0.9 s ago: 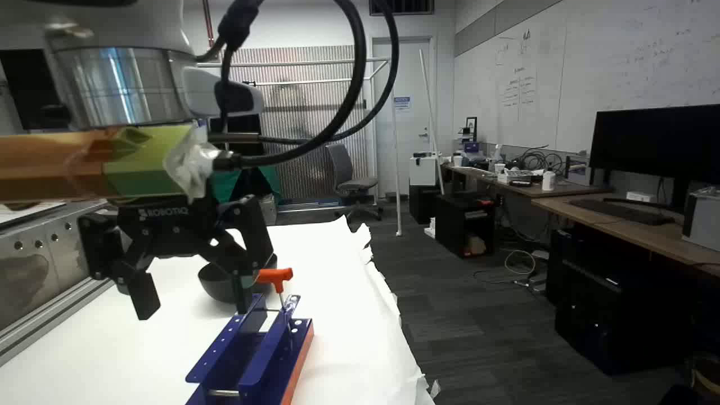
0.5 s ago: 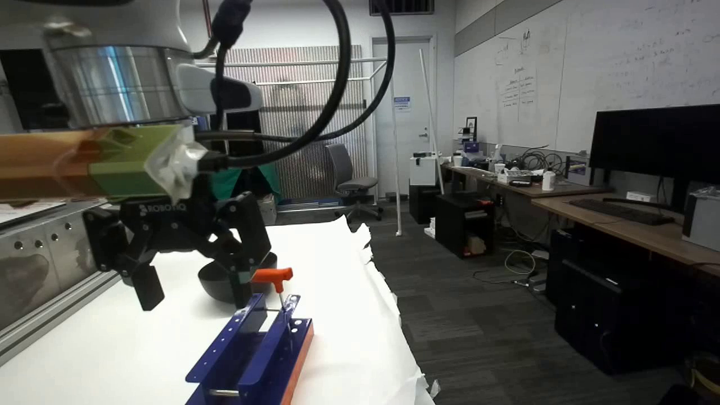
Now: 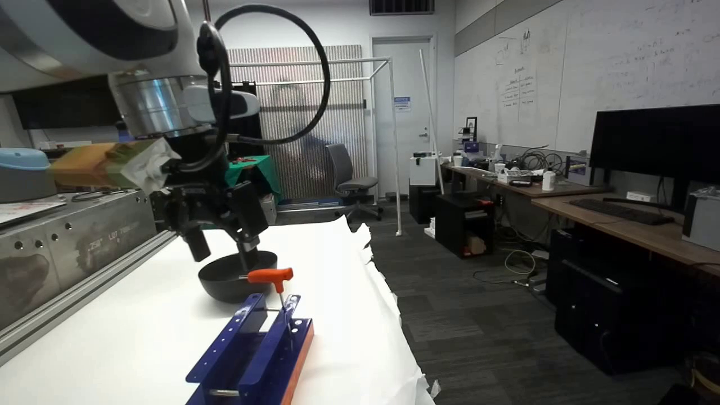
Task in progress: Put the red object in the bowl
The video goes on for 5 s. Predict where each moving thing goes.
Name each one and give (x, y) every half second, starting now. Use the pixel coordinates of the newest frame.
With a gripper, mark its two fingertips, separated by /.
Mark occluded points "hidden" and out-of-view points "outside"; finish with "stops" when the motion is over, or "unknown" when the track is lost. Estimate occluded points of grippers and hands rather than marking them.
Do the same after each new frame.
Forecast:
red T-handle hex key: (273, 285) (273, 285) (273, 285) (266, 275) (262, 238) (235, 192) (240, 202) (210, 237) (223, 269) (223, 282) (221, 289)
gripper: (250, 267)/(202, 261) (290, 267)/(265, 255) (292, 303)/(284, 291) (269, 297)/(268, 294) (273, 256)/(271, 254) (248, 202)/(245, 201) (251, 210)/(247, 207) (216, 245)/(212, 240) (232, 272)/(227, 266) (244, 274)/(226, 253) (215, 243)/(184, 222)

